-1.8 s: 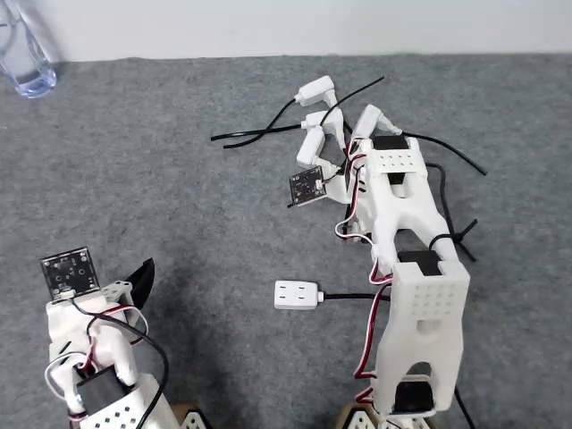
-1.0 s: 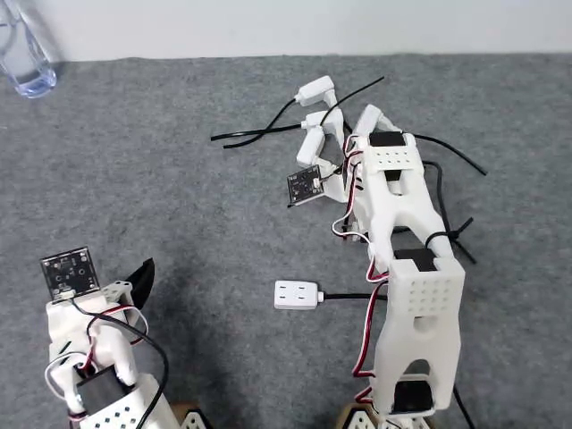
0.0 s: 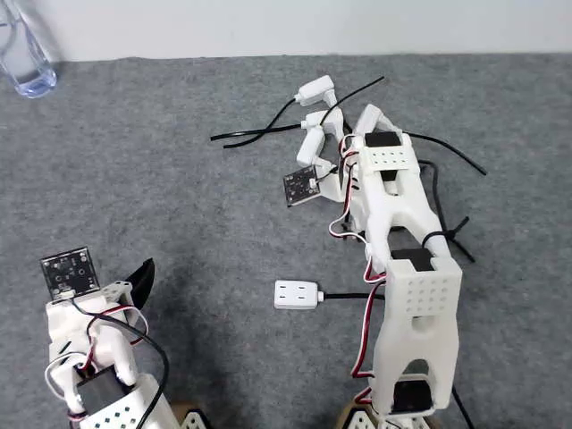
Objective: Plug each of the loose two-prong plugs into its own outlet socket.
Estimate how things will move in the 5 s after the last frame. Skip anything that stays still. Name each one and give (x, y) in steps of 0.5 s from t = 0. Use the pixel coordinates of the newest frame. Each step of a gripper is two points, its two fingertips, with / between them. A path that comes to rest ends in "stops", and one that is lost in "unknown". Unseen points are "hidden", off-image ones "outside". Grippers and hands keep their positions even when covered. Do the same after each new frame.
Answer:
white two-prong plug with black cord: (370, 234) (370, 234) hidden hidden hidden (301, 242) (295, 238) (294, 235) (301, 232) (331, 225) (320, 242)
left gripper: (86, 275)/(151, 259) (88, 274)/(154, 259) (158, 250)/(231, 249) (173, 243)/(243, 245) (188, 235)/(255, 240) (200, 228)/(265, 237) (199, 227)/(261, 237) (199, 227)/(262, 237) (201, 230)/(268, 236) stops
right gripper: (364, 224)/(367, 244) (363, 223)/(366, 243) (350, 209)/(353, 231) (332, 217)/(333, 239) (313, 225)/(313, 247) (297, 231)/(296, 252) (292, 227)/(290, 249) (292, 223)/(289, 246) (299, 220)/(295, 243) (328, 214)/(324, 237) (316, 230)/(313, 253)

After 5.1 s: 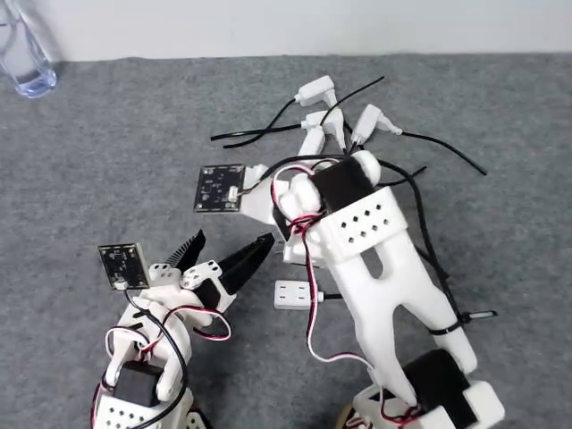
white two-prong plug with black cord: (315, 247) (306, 240) (313, 232) (319, 224) (317, 223) (303, 234) (299, 241) (300, 251) (302, 261) (302, 259) (302, 256)
right gripper: (311, 235)/(308, 257) (303, 228)/(299, 251) (310, 220)/(306, 243) (317, 212)/(312, 235) (315, 211)/(310, 235) (300, 222)/(296, 245) (297, 230)/(292, 253) (298, 240)/(294, 263) (299, 249)/(296, 273) (300, 247)/(295, 270) (301, 244)/(295, 268)

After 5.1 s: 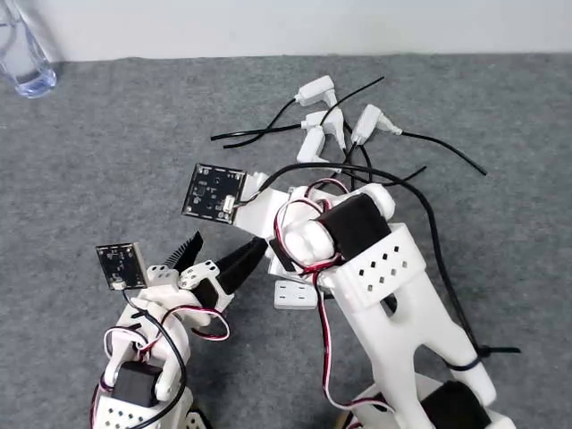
white two-prong plug with black cord: (302, 256) (302, 256) (302, 256) hidden (291, 250) (292, 245) (298, 237) (300, 236) (310, 233) stops
left gripper: (198, 231)/(263, 239) (196, 231)/(261, 236) (190, 231)/(259, 234) (113, 247)/(176, 214) (95, 260)/(157, 223) (95, 260)/(157, 223) (95, 260)/(157, 223) (95, 260)/(157, 223) (95, 260)/(157, 223) (139, 271)/(204, 248) (180, 275)/(248, 268)
right gripper: (301, 244)/(295, 267) (301, 244)/(294, 267) (301, 244)/(294, 267) (306, 244)/(304, 266) (286, 240)/(290, 260) (287, 235)/(291, 255) (292, 227)/(296, 247) (295, 227)/(298, 246) (305, 223)/(308, 242) stops

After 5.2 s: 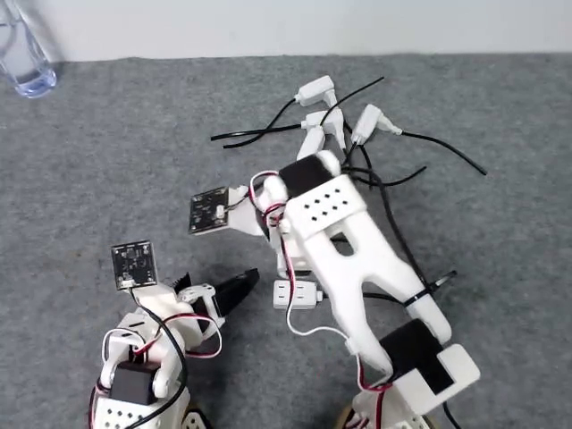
white two-prong plug with black cord: (307, 232) (286, 246) hidden hidden hidden hidden hidden hidden hidden (327, 225) (361, 242)
right gripper: (303, 222)/(306, 243) (282, 235)/(284, 256) (278, 231)/(279, 253) (276, 231)/(277, 253) (274, 231)/(275, 252) (274, 231)/(275, 252) (274, 231)/(275, 252) (288, 226)/(289, 247) (306, 220)/(307, 242) (324, 214)/(324, 236) (359, 232)/(360, 252)

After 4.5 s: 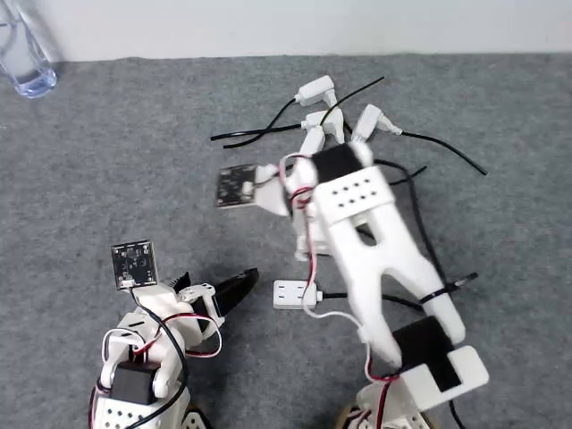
white two-prong plug with black cord: (327, 225) (361, 242) (365, 248) (366, 246) (365, 247) (371, 263) (380, 288) (378, 289) (377, 284) (377, 287) (377, 292)
right gripper: (324, 214)/(324, 236) (359, 232)/(360, 252) (366, 238)/(368, 258) (364, 235)/(366, 256) (363, 237)/(364, 257) (368, 253)/(370, 273) (378, 276)/(381, 297) (379, 277)/(383, 298) (377, 274)/(382, 295) (370, 278)/(375, 299) (367, 282)/(371, 305)

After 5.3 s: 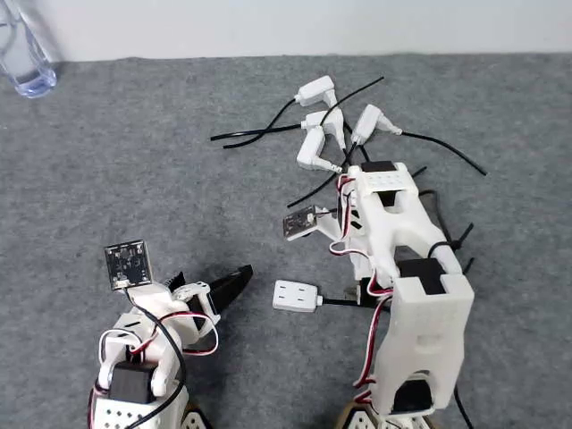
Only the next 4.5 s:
white two-prong plug with black cord: (377, 292) (391, 245) (395, 240) (394, 239) (395, 237) (395, 237) (395, 237) (401, 236) (407, 235) (413, 236)
right gripper: (367, 282)/(371, 305) (389, 236)/(389, 256) (392, 231)/(391, 250) (394, 229)/(393, 251) (399, 226)/(397, 249) (391, 226)/(391, 249) (392, 226)/(392, 248) (398, 225)/(397, 246) (404, 225)/(402, 246) (409, 225)/(408, 247)

